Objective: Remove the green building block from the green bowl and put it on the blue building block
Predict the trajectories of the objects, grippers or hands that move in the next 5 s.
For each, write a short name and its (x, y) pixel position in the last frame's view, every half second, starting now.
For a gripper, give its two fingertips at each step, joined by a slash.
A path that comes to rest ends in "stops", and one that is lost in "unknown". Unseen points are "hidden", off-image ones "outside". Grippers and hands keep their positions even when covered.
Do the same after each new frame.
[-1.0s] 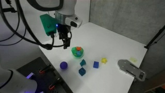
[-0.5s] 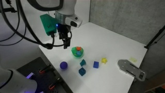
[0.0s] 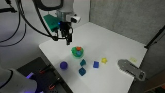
gripper: (68, 45)/(63, 38) (70, 42)/(66, 36) (73, 43)/(69, 38) (74, 46)/(70, 41) (75, 48)/(72, 44) (76, 50)/(74, 45) (76, 51)/(75, 47) (76, 50)/(74, 47) (75, 51)/(74, 47) (76, 51)/(74, 47) (75, 51)/(74, 49)

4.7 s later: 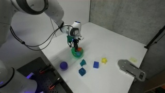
green building block: (74, 51) (77, 49) (79, 48) (83, 50) (90, 56) (96, 60) (97, 61) (97, 62) (96, 63) stops
gripper: (76, 51)/(74, 48) (75, 51)/(75, 48) (79, 46)/(78, 43) (86, 51)/(85, 48) (93, 58)/(92, 55) (99, 62)/(98, 59) (101, 62)/(99, 59) (101, 63)/(99, 60) (101, 62)/(99, 58) (97, 55)/(95, 51) (93, 47)/(90, 44)

